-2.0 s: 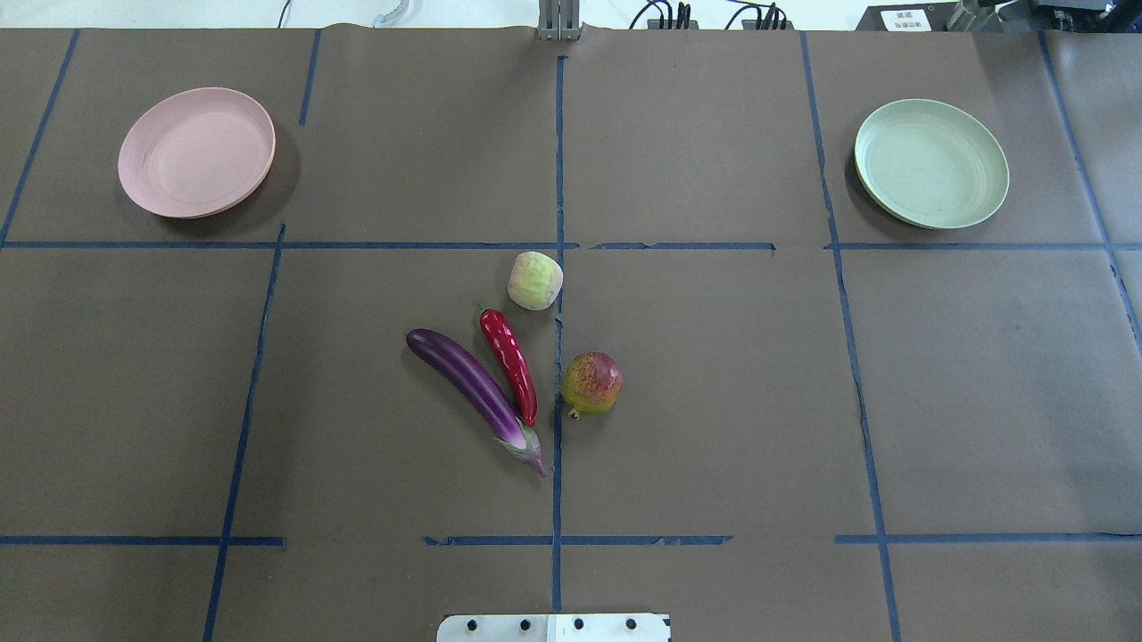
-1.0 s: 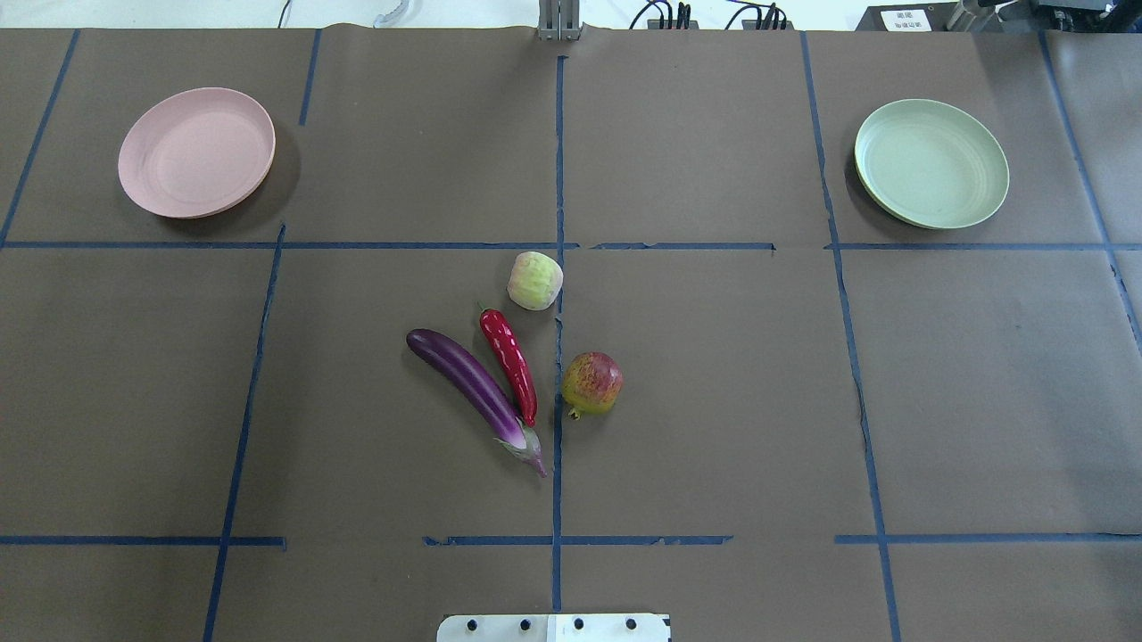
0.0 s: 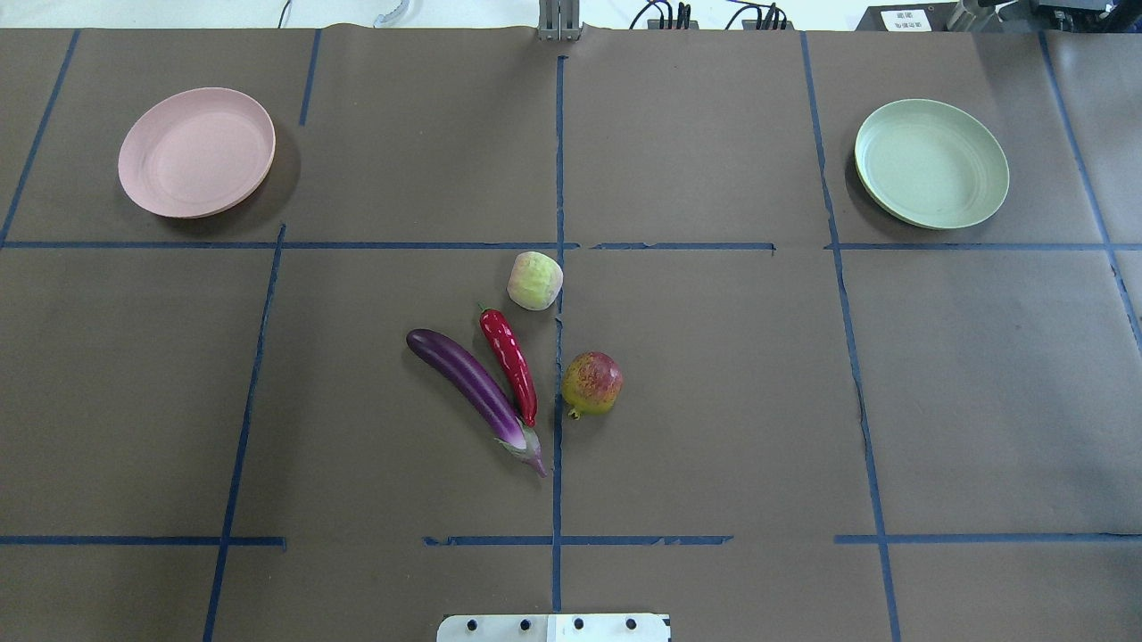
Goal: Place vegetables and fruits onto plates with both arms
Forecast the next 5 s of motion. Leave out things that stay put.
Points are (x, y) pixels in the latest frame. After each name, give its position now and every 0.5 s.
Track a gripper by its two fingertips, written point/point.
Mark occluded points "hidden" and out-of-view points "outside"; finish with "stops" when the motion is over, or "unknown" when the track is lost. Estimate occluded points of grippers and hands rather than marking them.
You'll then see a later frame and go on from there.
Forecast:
red-green pomegranate: (592, 383) (592, 383) (592, 383) (592, 383) (592, 383) (594, 385) (597, 390) (693, 308) (803, 214) (885, 161) (942, 144)
robot's left gripper: outside outside outside outside outside outside outside (22, 327)/(84, 319) (248, 350)/(313, 323) (373, 382)/(435, 344) (399, 401)/(456, 361)
robot's right gripper: outside (918, 279)/(984, 291) (687, 312)/(756, 334) (598, 326)/(665, 351) (577, 349)/(642, 373) (566, 364)/(630, 387) (568, 382)/(628, 402) (618, 322)/(670, 341) (754, 206)/(808, 213) (872, 151)/(924, 150) (932, 138)/(983, 134)

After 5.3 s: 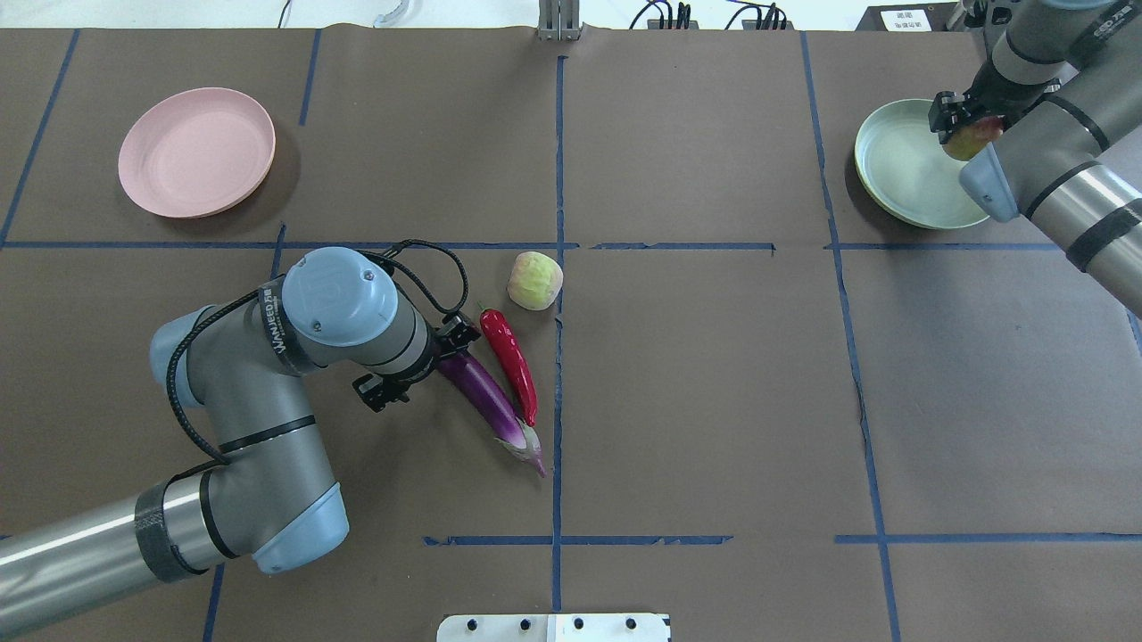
red-green pomegranate: (971, 136) (976, 140) (952, 122) hidden hidden hidden (963, 126) (948, 127) stops
purple eggplant: (476, 391) (476, 391) (475, 394) (369, 302) (259, 206) (200, 163) (179, 161) (178, 170) stops
pale green-pink peach: (535, 280) (535, 280) (535, 280) (535, 280) (535, 280) (535, 280) (535, 280) (535, 280) (535, 280) (535, 280) (549, 253)
robot's left gripper: (410, 394)/(465, 353) (417, 383)/(469, 345) (426, 367)/(457, 344) (378, 255)/(401, 240) (243, 149)/(271, 141) (171, 116)/(198, 112) (146, 130)/(187, 127) (132, 119)/(198, 115) (142, 111)/(208, 104) (211, 117)/(272, 95) (338, 190)/(393, 154)
robot's right gripper: (942, 141)/(994, 136) (941, 140)/(1006, 133) (966, 132)/(1028, 136) (851, 171)/(913, 190) (726, 227)/(788, 257) (614, 258)/(679, 294) (552, 254)/(613, 288) (509, 240)/(566, 275) (507, 266)/(562, 298) (514, 267)/(565, 297) (538, 219)/(578, 244)

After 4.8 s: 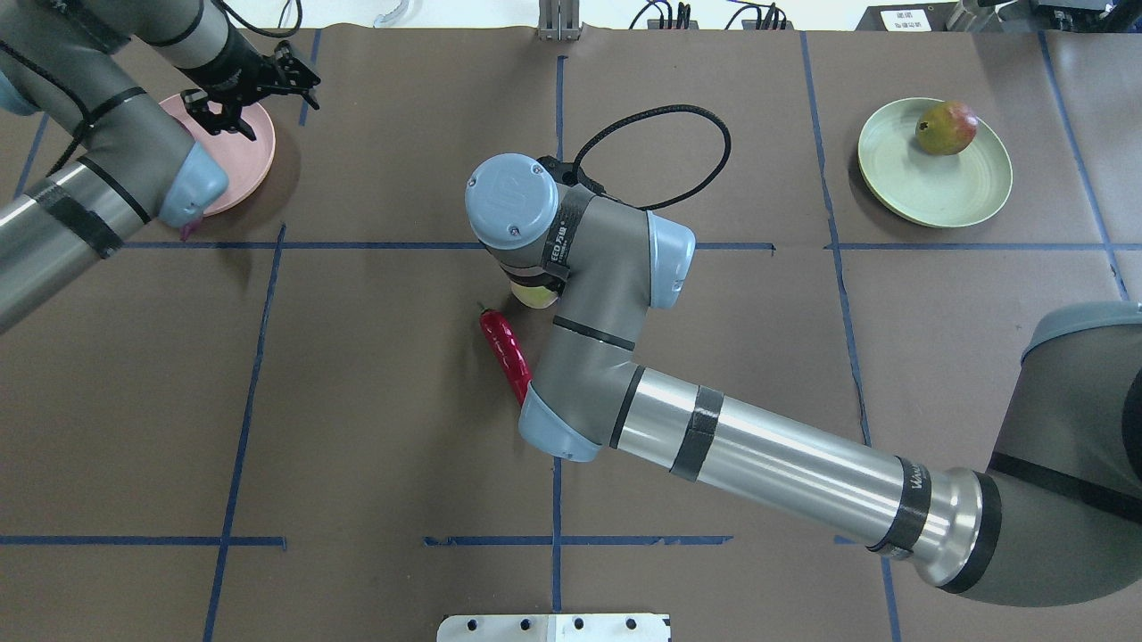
pale green-pink peach: (535, 280) (594, 204) (810, 109) (926, 128) (947, 143) (954, 163) (976, 169) stops
red chili pepper: (512, 364) (512, 364) (512, 364) (512, 364) (512, 364) (494, 334) (421, 240) (286, 163) (256, 160) (226, 157) (206, 155)
robot's left gripper: (299, 162)/(355, 131) (398, 245)/(450, 204) (438, 295)/(490, 255) (459, 329)/(512, 291) (477, 358)/(530, 321) (491, 339)/(513, 324) (405, 225)/(426, 210) (240, 128)/(263, 118) (182, 108)/(212, 95) (157, 109)/(216, 84) (32, 115)/(94, 105)
robot's right gripper: (523, 249)/(562, 274) (607, 162)/(649, 184) (785, 100)/(832, 109) (901, 124)/(951, 126) (922, 140)/(972, 141) (909, 121)/(978, 123) (919, 156)/(987, 164) (973, 206)/(1042, 218) (983, 210)/(1054, 221) (1009, 214)/(1081, 226) (1126, 242)/outside

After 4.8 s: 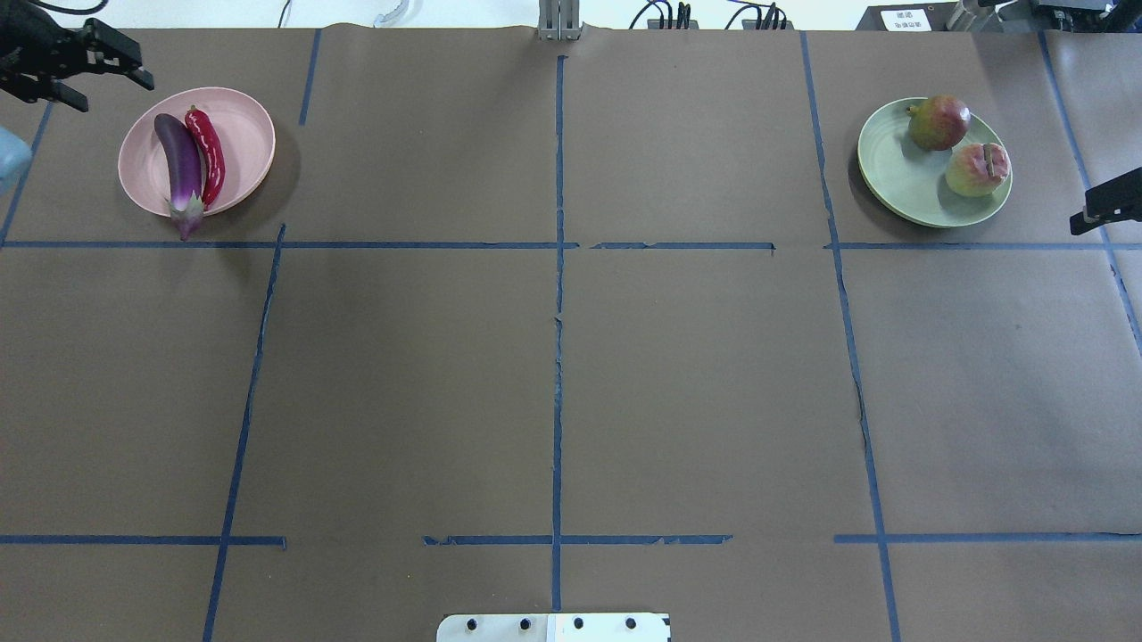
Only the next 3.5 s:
robot's left gripper: (88, 110)/(149, 91) outside/(17, 148) outside outside outside outside outside outside
robot's right gripper: (1076, 229)/outside outside outside outside outside outside outside outside

